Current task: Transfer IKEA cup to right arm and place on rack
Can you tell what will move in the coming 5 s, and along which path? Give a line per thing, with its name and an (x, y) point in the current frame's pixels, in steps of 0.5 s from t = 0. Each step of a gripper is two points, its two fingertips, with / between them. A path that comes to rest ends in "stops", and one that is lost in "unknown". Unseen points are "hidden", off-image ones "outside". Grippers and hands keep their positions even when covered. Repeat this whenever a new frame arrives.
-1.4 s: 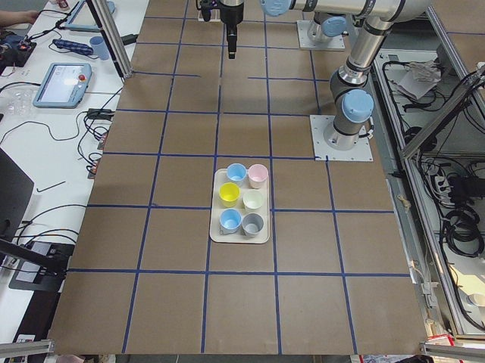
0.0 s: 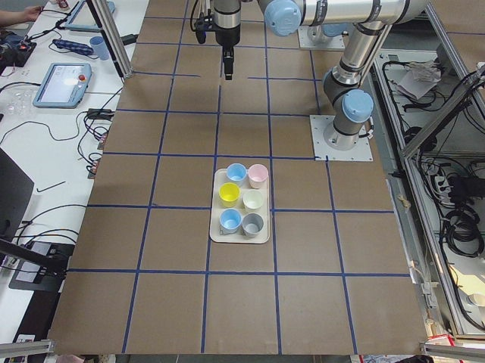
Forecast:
robot's left gripper: (229, 82)/(228, 65) (233, 129)/(233, 107) (234, 181)/(238, 157) (237, 229)/(245, 205) (241, 249)/(249, 225) (241, 248)/(249, 225) (243, 248)/(249, 226) (244, 246)/(249, 226) (246, 241)/(249, 229) (246, 238)/(249, 227) (248, 234)/(248, 232)

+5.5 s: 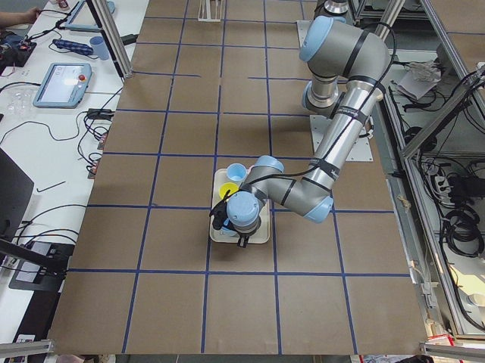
grey cup: (252, 222) (254, 214) (256, 206) hidden hidden hidden hidden (212, 7) hidden hidden hidden
robot's left gripper: (248, 233)/(248, 232) (252, 226)/(252, 225) (253, 217)/(253, 217) (238, 185)/(239, 185) (232, 131)/(232, 131) (221, 85)/(221, 84) (214, 48)/(214, 47) (212, 6)/(212, 5) outside outside outside

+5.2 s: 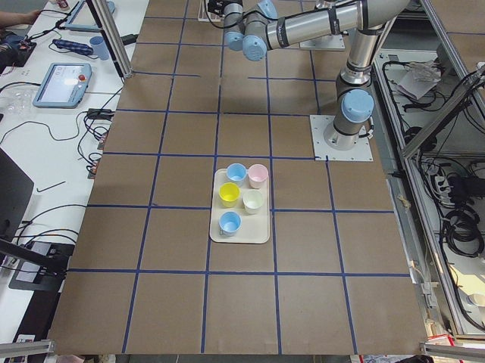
robot's left gripper: outside outside outside outside outside outside outside outside outside (224, 7)/outside (225, 52)/(228, 40)

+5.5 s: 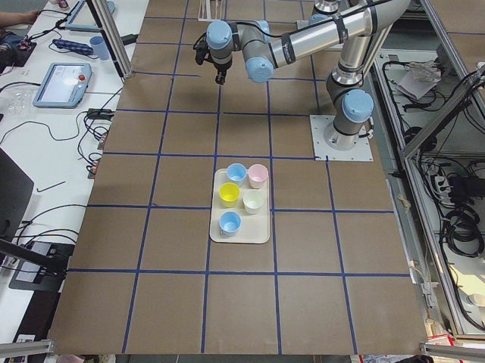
robot's left gripper: (223, 82)/(227, 69) (223, 78)/(227, 66) (227, 70)/(231, 58) (227, 71)/(232, 58) (227, 71)/(232, 58) (227, 71)/(231, 58) (227, 71)/(231, 58) (228, 66)/(231, 52) (230, 62)/(230, 46) stops

